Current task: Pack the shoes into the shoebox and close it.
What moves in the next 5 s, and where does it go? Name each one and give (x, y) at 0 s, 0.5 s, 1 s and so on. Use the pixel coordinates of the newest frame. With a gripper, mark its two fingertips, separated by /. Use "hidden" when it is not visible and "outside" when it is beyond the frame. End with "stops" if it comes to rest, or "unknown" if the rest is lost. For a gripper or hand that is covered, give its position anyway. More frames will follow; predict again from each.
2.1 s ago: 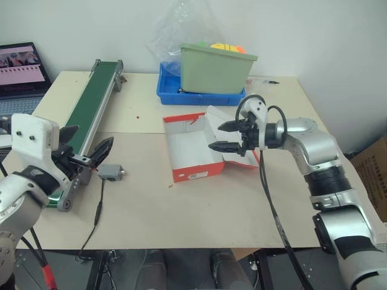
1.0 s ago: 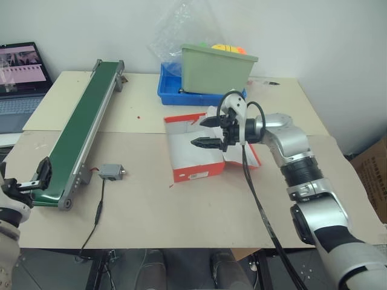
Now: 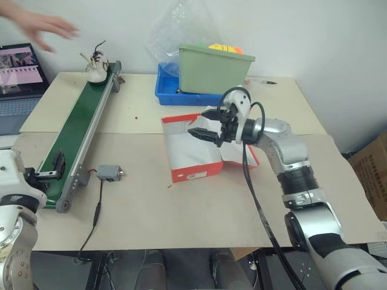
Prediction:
white sneaker with brown stripes: (98, 69) (91, 84) (83, 100) (76, 117) (68, 137) (109, 89) (175, 73) (178, 59) (175, 63) (174, 69) (193, 102)
left gripper: (19, 154)/(61, 150) (23, 148)/(62, 144) (34, 139)/(67, 138) (41, 129)/(69, 128) (53, 137)/(69, 137) (93, 94)/(107, 93) (158, 82)/(173, 79) (159, 70)/(174, 67) (158, 73)/(174, 69) (155, 80)/(172, 74) (114, 92)/(135, 85)
right gripper: (187, 130)/(201, 114) (184, 131)/(197, 114) (179, 131)/(193, 114) (177, 132)/(191, 115) (178, 132)/(192, 116) (176, 120)/(190, 109) (174, 76)/(184, 79) (179, 74)/(189, 75) (181, 73)/(190, 74) (180, 78)/(189, 79) (197, 104)/(203, 102)

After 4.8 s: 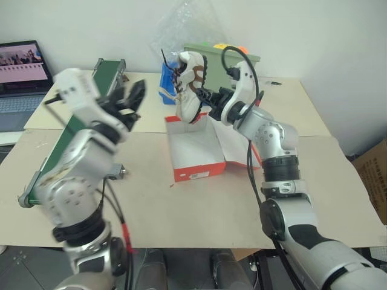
white sneaker with brown stripes: (190, 86) (196, 125) (203, 142) (201, 146) stops
white sneaker with brown stripes: hidden hidden hidden hidden hidden hidden hidden (107, 66) (101, 80) (91, 98) (79, 119)
left gripper: (122, 86)/(144, 80) (102, 100)/(122, 94) (102, 97)/(124, 91) (99, 93)/(121, 89) (81, 97)/(106, 93) (63, 120)/(92, 115) (44, 142)/(77, 137) (38, 154)/(72, 150) (40, 155)/(71, 154) (44, 150)/(75, 149) (50, 147)/(80, 146)
right gripper: (197, 92)/(203, 91) (198, 123)/(204, 119) (204, 138)/(209, 126) (178, 110)/(193, 103) (152, 83)/(175, 73) (160, 103)/(178, 89) (167, 124)/(181, 105) (172, 136)/(183, 115) stops

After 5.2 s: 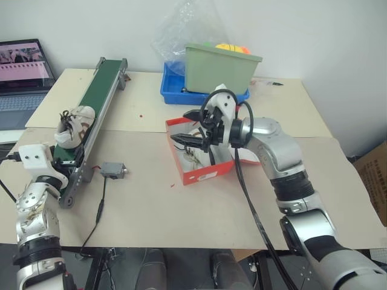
white sneaker with brown stripes: (75, 127) (107, 111) (150, 86) (181, 69) (155, 71) (181, 82) (197, 82) (198, 86) (193, 104) (188, 134) (191, 142)
left gripper: (52, 147)/(82, 146) (86, 124)/(110, 124) (127, 97)/(146, 99) (150, 83)/(172, 85) (127, 81)/(149, 84) (153, 93)/(174, 95) (168, 94)/(190, 95) (155, 94)/(180, 94) (118, 98)/(150, 99) (85, 109)/(121, 109) (82, 114)/(118, 113)
right gripper: (171, 137)/(183, 115) (176, 111)/(187, 100) (183, 85)/(193, 85) (192, 86)/(201, 85) (203, 81)/(212, 84) (199, 72)/(208, 84) (198, 73)/(205, 85) (198, 83)/(206, 87) (194, 102)/(201, 100) (187, 130)/(194, 123) (190, 139)/(197, 131)

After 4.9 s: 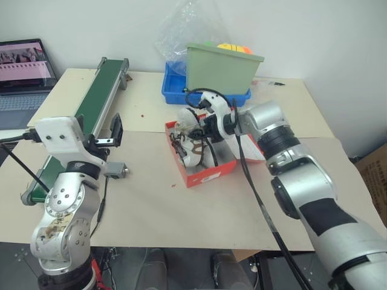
white sneaker with brown stripes: (189, 138) (197, 157) (193, 159) (191, 159) (193, 158) (192, 159) (190, 158) (190, 158) hidden hidden hidden
red shoebox with hinged lid: (210, 147) (209, 150) (206, 151) (206, 151) (209, 150) (207, 150) (204, 150) (200, 149) (196, 152) stops
left gripper: (82, 114)/(118, 113) (81, 115)/(117, 113) (86, 116)/(124, 114) (94, 107)/(132, 105) (131, 103)/(163, 114) (165, 116)/(186, 135) (166, 127)/(184, 150) (157, 138)/(175, 161) (150, 147)/(167, 170) (142, 124)/(163, 146) (132, 114)/(158, 134)
right gripper: (188, 135)/(195, 127) (198, 155)/(201, 147) (190, 159)/(195, 150) (172, 152)/(187, 132) (198, 112)/(210, 103) (242, 158)/(249, 153) (238, 171)/(245, 172) (231, 148)/(239, 148) (218, 142)/(226, 141) (195, 161)/(203, 158) (194, 154)/(201, 151)

